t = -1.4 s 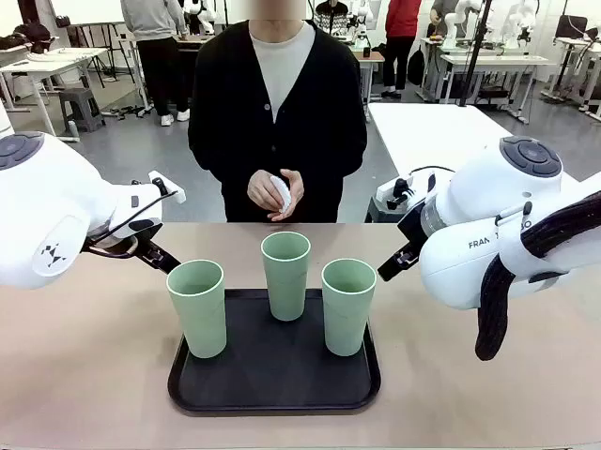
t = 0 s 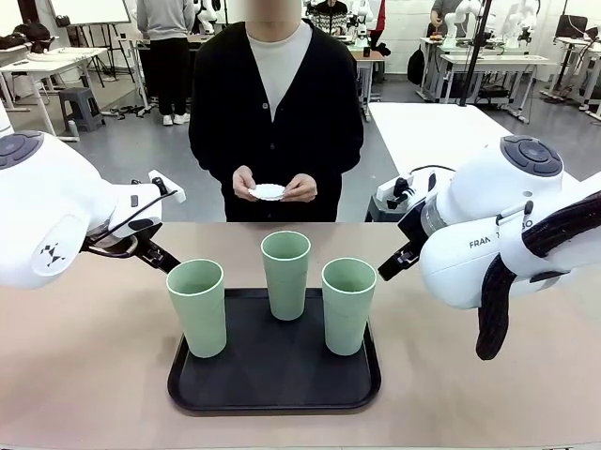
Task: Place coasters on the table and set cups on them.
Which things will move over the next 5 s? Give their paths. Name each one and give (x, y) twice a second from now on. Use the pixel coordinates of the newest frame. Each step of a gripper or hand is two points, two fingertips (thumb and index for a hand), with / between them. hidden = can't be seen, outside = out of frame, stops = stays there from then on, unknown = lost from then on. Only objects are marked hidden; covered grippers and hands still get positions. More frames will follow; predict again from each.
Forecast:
white paper coaster: (269, 191) (270, 189) (271, 187) (273, 187) (273, 190) (273, 192) (275, 191) (283, 188) (288, 188) (283, 188) (281, 203)
white paper coaster: (269, 192) (270, 190) (271, 189) (273, 189) (273, 191) (274, 193) (276, 192) (285, 189) (290, 189) (285, 188) (288, 194)
white paper coaster: (269, 193) (270, 191) (271, 190) (273, 190) (273, 192) (274, 194) (276, 193) (285, 190) (290, 190) (285, 188) (288, 195)
hand on the left: (254, 187)/(257, 198) (255, 186)/(259, 197) (257, 186)/(260, 196) (259, 187)/(261, 196) (258, 190)/(261, 198) (259, 191)/(260, 198) (262, 189)/(263, 197) (269, 188)/(269, 195) (272, 186)/(272, 193) (271, 186)/(269, 192) (270, 201)/(270, 210)
hand on the right: (286, 188)/(282, 197) (288, 186)/(281, 194) (289, 184)/(281, 192) (289, 184)/(280, 191) (288, 186)/(279, 194) (286, 186)/(279, 196) (286, 185)/(280, 195) (303, 184)/(291, 191) (308, 187)/(298, 192) (295, 186)/(289, 195) (296, 191)/(291, 199)
robot's left gripper: (180, 276)/(150, 256) (180, 276)/(150, 256) (169, 243)/(135, 224) (119, 246)/(87, 222) (92, 254)/(62, 226) (61, 222)/(59, 225) (23, 201)/(47, 239) (8, 195)/(24, 237) stops
robot's right gripper: (415, 254)/(383, 275) (415, 254)/(383, 275) (428, 225)/(393, 244) (490, 229)/(448, 253) (508, 242)/(465, 268) (552, 237)/(536, 225) (568, 247)/(590, 200) outside outside stops

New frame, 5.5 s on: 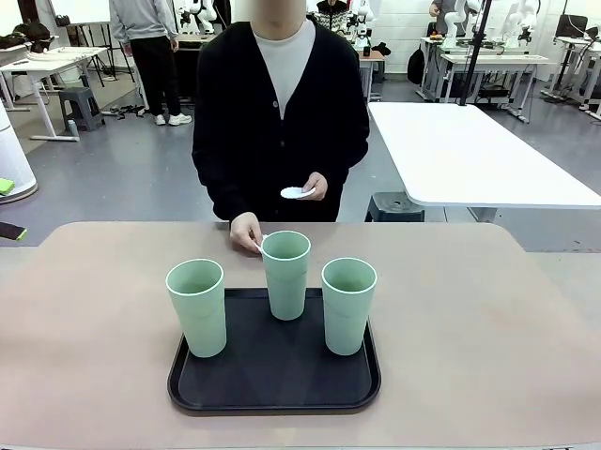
white paper coaster: (298, 192) (293, 190) (278, 191) (272, 192) (280, 190) (288, 189) (291, 188) stops
white paper coaster: (298, 193) (293, 191) (278, 192) (272, 193) (280, 191) (288, 190) (291, 189) stops
hand on the left: (260, 243)/(258, 252) (260, 241)/(250, 255) (271, 190)/(273, 198) (265, 191)/(266, 198) (273, 189)/(272, 196) (282, 188)/(279, 195) stops
hand on the right: (303, 190)/(298, 198) (299, 188)/(293, 196) (285, 189)/(280, 198) (279, 191)/(272, 199) (286, 190)/(280, 197) (293, 188)/(286, 196) (296, 188)/(290, 196) stops
robot's left gripper: (10, 192)/(23, 235) (10, 192)/(23, 235) (10, 192)/(23, 235) (31, 197)/(24, 210) (54, 210)/(56, 188) (88, 251)/(97, 219) (88, 254)/(98, 222) (99, 240)/(114, 203) (107, 265)/(131, 236) (134, 288)/(161, 257) (138, 293)/(166, 261)

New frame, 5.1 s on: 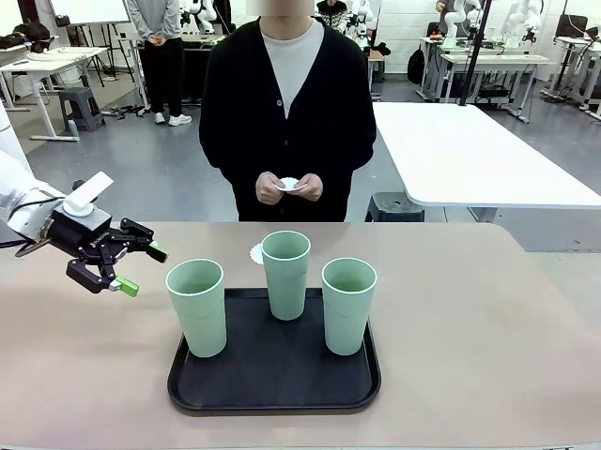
green plastic cup: (198, 307) (198, 307) (198, 307) (198, 307) (198, 307) (199, 307) (200, 307) (201, 307) (205, 307) (204, 249) (204, 191)
hand on the left: (284, 186)/(281, 192) (283, 184)/(281, 190) (283, 181)/(281, 188) (282, 179)/(281, 187) (282, 179)/(281, 187) (280, 180)/(280, 187) (279, 180)/(279, 187) (277, 180)/(278, 187) (274, 179)/(277, 186) (273, 176)/(277, 183) (273, 174)/(276, 180)
hand on the right: (296, 185)/(290, 192) (295, 183)/(289, 190) (295, 180)/(288, 187) (295, 178)/(287, 186) (295, 178)/(286, 186) (296, 178)/(287, 186) (298, 178)/(289, 186) (301, 178)/(290, 185) (305, 178)/(292, 185) (304, 176)/(290, 182) (302, 174)/(289, 180)
robot's left gripper: (139, 293)/(167, 261) (140, 292)/(168, 260) (140, 306)/(169, 270) (148, 318)/(178, 283) (167, 314)/(194, 280) (173, 322)/(200, 289) (176, 322)/(203, 289) (192, 333)/(221, 299) (215, 327)/(226, 315) (206, 302)/(230, 274) (207, 192)/(225, 173)

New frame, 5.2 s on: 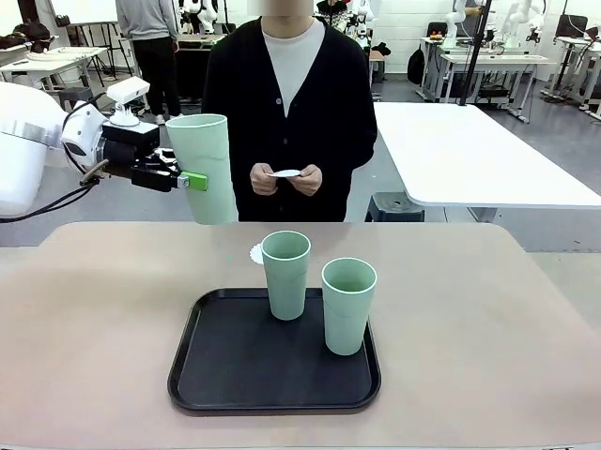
green plastic cup: (204, 168) (220, 167) (236, 167) (258, 177) (259, 181) (259, 184) (264, 196) (268, 204) (271, 208) (273, 212) (271, 218)
robot's left gripper: (210, 185)/(227, 168) (213, 190)/(229, 174) (247, 181)/(256, 167) (265, 190)/(274, 174) (266, 199)/(276, 181) (266, 200)/(275, 182) (269, 215)/(279, 197) (276, 225)/(285, 209) (278, 226)/(287, 211) (277, 227)/(286, 212) (275, 237)/(284, 222)

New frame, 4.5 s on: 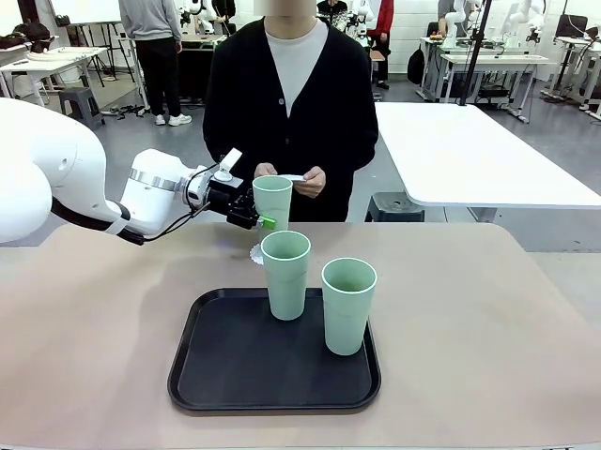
green plastic cup: (273, 212) (271, 218) (270, 220) (269, 221) stops
robot's left gripper: (277, 227)/(286, 212) (275, 237)/(284, 222) (273, 237)/(283, 222) (272, 238)/(282, 222) (270, 240)/(282, 223) (268, 243)/(281, 224) (266, 243)/(280, 224) (262, 245)/(276, 226) (255, 244)/(270, 225) (231, 230)/(245, 211) (172, 206)/(187, 185)

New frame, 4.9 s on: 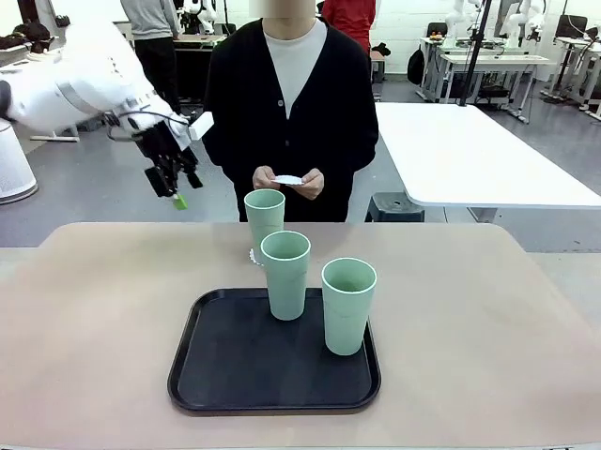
white paper coaster: (287, 179) (287, 179) (287, 180) (287, 180) (287, 181) (280, 181) (262, 180) (243, 179) (192, 214) (120, 271) (120, 271)
hand on the left: (274, 178)/(279, 186) (275, 178)/(279, 186) (275, 179)/(279, 186) (275, 179)/(279, 186) (274, 179)/(279, 186) (267, 180)/(271, 187) (247, 179)/(253, 187) (228, 178)/(235, 187) (182, 210)/(180, 214) (118, 264)/(100, 259) (238, 181)/(236, 190)
robot's left gripper: (185, 209)/(200, 189) (150, 196)/(145, 177) (154, 194)/(146, 176) (158, 189)/(143, 179) (112, 164)/(90, 184) (36, 148)/(53, 184) (1, 160)/(27, 200) (7, 166)/(28, 205) stops

